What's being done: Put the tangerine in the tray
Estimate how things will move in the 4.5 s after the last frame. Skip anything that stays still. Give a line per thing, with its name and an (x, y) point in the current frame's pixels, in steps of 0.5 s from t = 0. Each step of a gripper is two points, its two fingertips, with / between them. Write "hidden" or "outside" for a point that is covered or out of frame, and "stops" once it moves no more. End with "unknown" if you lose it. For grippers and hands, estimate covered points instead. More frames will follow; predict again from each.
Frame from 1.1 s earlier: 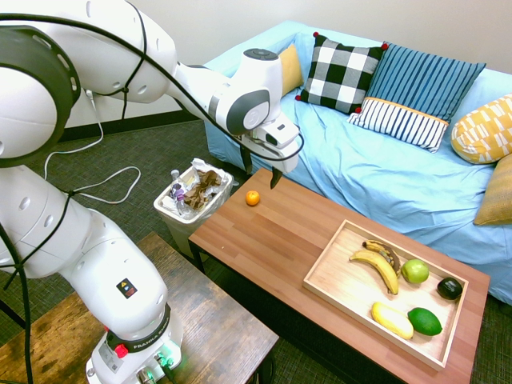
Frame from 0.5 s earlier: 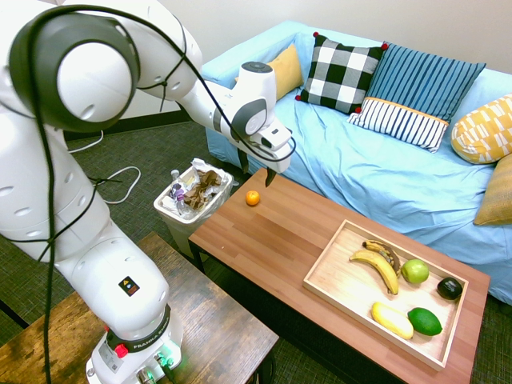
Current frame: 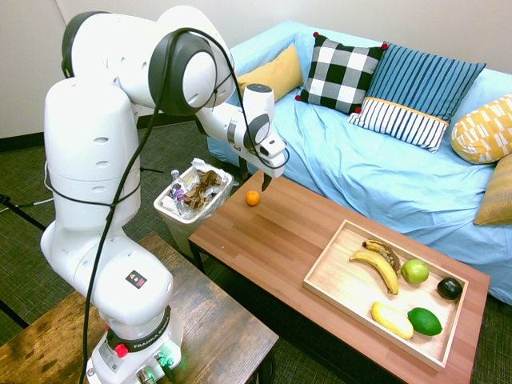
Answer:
orange tangerine: (253, 198) (253, 198) (253, 198) (253, 197) (254, 195) (275, 181) (324, 201) (354, 244) (353, 268) (349, 272)
gripper: (264, 188)/(247, 176) (260, 195)/(244, 185) (261, 203)/(246, 194) (262, 204)/(246, 195) (259, 200)/(250, 194) (276, 182)/(268, 177) (335, 204)/(327, 196) (362, 259)/(355, 249) (355, 275)/(349, 265) (351, 278)/(345, 268)

